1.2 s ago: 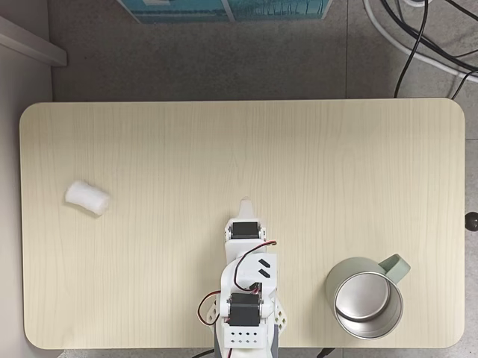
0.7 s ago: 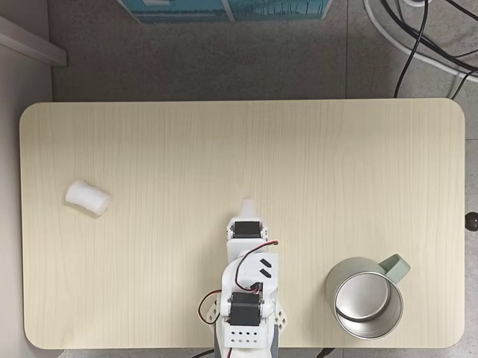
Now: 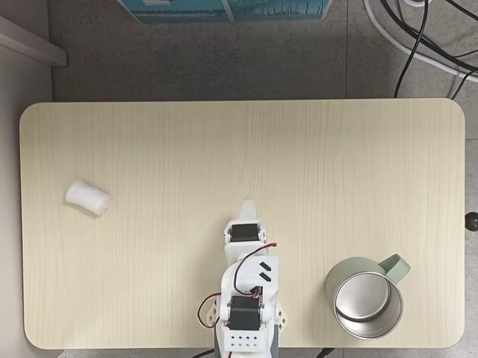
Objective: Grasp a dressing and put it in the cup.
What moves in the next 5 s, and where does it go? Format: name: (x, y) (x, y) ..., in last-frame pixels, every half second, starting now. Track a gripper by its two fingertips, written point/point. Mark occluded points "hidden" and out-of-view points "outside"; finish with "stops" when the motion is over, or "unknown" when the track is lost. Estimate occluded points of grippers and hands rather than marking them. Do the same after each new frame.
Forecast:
white gauze roll: (87, 198) (87, 198) (87, 198) hidden hidden hidden hidden (111, 197) (263, 179) (366, 244) (380, 273)
white robot gripper: (249, 197)/(247, 201) (181, 187)/(180, 195) (131, 183)/(115, 204) (114, 183)/(87, 213) (106, 181)/(83, 213) (101, 184)/(83, 210) (93, 189)/(81, 208) (114, 188)/(107, 203) (267, 167)/(260, 181) (375, 240)/(363, 248) (389, 268)/(375, 277)

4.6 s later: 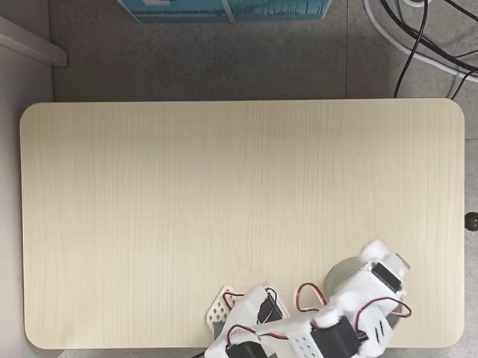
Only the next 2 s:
white gauze roll: (383, 259) (379, 276) (374, 294) (367, 298) (361, 296)
white robot gripper: (393, 256)/(380, 263) (388, 272)/(374, 280) (382, 288)/(368, 297) (387, 290)/(361, 303) (393, 286)/(358, 302)

